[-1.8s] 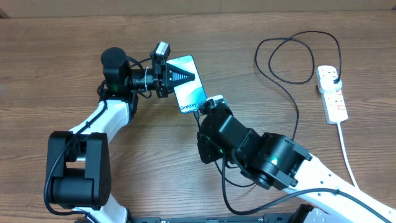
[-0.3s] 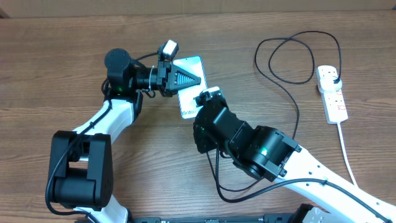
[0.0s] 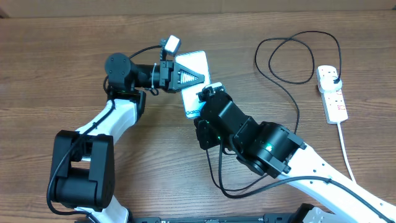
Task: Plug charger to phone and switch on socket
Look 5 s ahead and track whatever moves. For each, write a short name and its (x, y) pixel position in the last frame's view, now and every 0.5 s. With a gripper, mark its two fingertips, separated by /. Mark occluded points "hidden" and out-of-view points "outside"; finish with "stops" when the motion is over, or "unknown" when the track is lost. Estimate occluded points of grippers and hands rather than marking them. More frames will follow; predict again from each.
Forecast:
blue-screen Galaxy phone: (194, 84) (213, 89) (216, 102) (205, 104) (211, 110) (209, 117) (207, 117) (208, 115) (211, 114) stops
black charger cable: (275, 103) (280, 105) (285, 106) stops
robot's left gripper: (204, 79)/(204, 79) (230, 82)/(230, 81) (215, 96)/(215, 96) (204, 93)/(205, 93) (217, 107)/(217, 107) (212, 115)/(213, 115) (209, 114)/(218, 111) (202, 112)/(215, 109) (202, 109)/(218, 106) (201, 109)/(216, 106) (181, 108)/(205, 105)
robot's right gripper: (197, 120)/(202, 118) (248, 133)/(278, 119) (283, 139)/(318, 126) (283, 139)/(319, 126) (280, 142)/(316, 130) (279, 144)/(316, 132) (271, 137)/(311, 130) (282, 134)/(322, 135) (281, 134)/(322, 134) (281, 133)/(321, 134) (285, 137)/(300, 136)

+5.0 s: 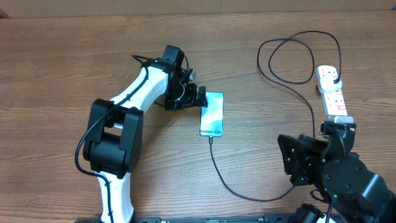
robot's left gripper: (183, 108)/(207, 105) (133, 98)/(168, 95) (75, 134)/(118, 122) (77, 133)/(119, 121) (60, 149)/(104, 134) (40, 171)/(84, 151) stops
robot's right gripper: (284, 137)/(301, 136) (270, 123)/(270, 123) (360, 98)/(360, 98) (350, 93)/(350, 93) (350, 96)/(350, 96) (343, 98)/(343, 98) (340, 95)/(340, 95) (337, 94)/(337, 94) (331, 97)/(331, 97) (350, 88)/(350, 88) (342, 95)/(342, 95)

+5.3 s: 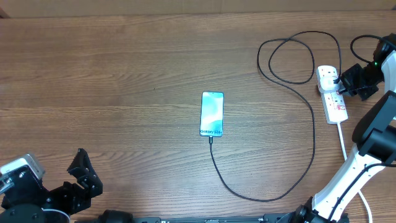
robot's left gripper: (40, 171)/(84, 151) (40, 171)/(84, 152) (19, 212)/(61, 188) outside outside outside (54, 182)/(83, 165) (96, 135)/(120, 125) (103, 136)/(127, 127) stops
robot's right gripper: (341, 93)/(341, 93) (335, 97)/(335, 97) (360, 85)/(360, 85) outside outside outside outside outside outside outside outside

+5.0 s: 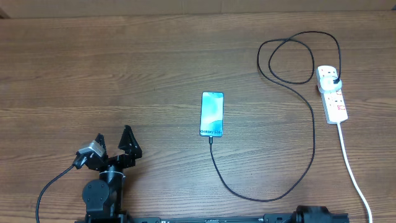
robot's right gripper: outside outside (372, 159)/outside (304, 116)/(336, 118) (294, 121)/(323, 126) (294, 121)/(323, 126) (295, 121)/(324, 126) stops

